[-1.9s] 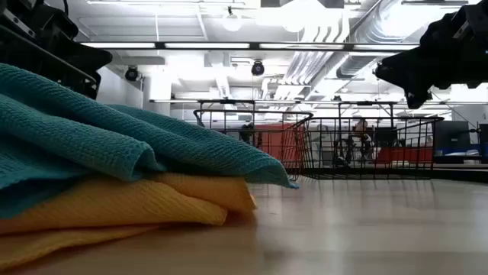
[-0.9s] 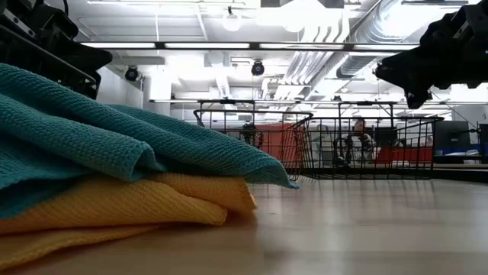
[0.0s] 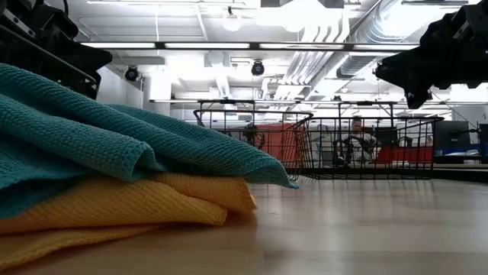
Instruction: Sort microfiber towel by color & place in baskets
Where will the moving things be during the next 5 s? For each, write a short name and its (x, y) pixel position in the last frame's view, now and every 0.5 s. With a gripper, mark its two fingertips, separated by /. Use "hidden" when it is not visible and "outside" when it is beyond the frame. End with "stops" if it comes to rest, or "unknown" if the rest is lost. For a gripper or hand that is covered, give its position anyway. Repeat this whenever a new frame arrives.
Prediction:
robot's left gripper: (110, 59)/(110, 59) (111, 59)/(110, 59) (111, 59)/(110, 59) (111, 59)/(110, 59) (110, 14)/(110, 14) (145, 17)/(145, 17) (165, 86)/(165, 86) (144, 109)/(144, 109) (148, 134)/(151, 135) (157, 155)/(154, 164) (159, 162)/(158, 164)

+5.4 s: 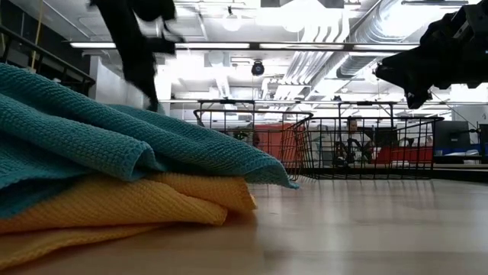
teal microfiber towel: (107, 141) (107, 141) (107, 141) (107, 141) (107, 141) (107, 141) (107, 141) (107, 141) (108, 142) (115, 124) (117, 88)
teal microfiber towel: (151, 137) (102, 112) (53, 87) (14, 67) hidden hidden hidden hidden hidden hidden hidden
robot's left gripper: (155, 95)/(155, 95) outside outside outside outside outside (184, 72)/(176, 50) (168, 100)/(166, 70) (155, 142)/(148, 127) (162, 161)/(157, 154) outside

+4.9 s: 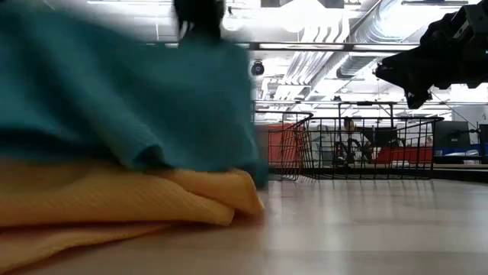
teal microfiber towel: (122, 101) (95, 34) (37, 17) (2, 6) hidden hidden hidden hidden hidden hidden hidden
robot's left gripper: (226, 27)/(226, 27) outside outside outside outside outside outside outside outside outside outside
robot's right gripper: (381, 64)/(376, 74) (381, 64)/(376, 74) (381, 65)/(376, 74) (381, 64)/(376, 74) (381, 64)/(376, 74) (381, 64)/(376, 74) (381, 64)/(376, 74) (381, 64)/(376, 74) (388, 16)/(383, 30) outside outside

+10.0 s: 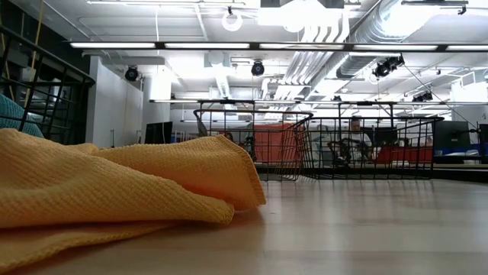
teal microfiber towel: hidden hidden hidden hidden hidden hidden hidden (441, 60) (249, 87) (200, 67) (199, 55)

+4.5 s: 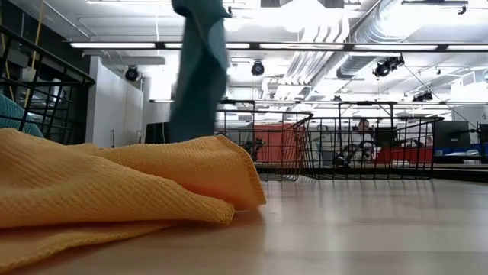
teal microfiber towel: (200, 67) (199, 55) (199, 44) (206, 35) (216, 32) (220, 33) (113, 47) (54, 65) (23, 80) hidden hidden

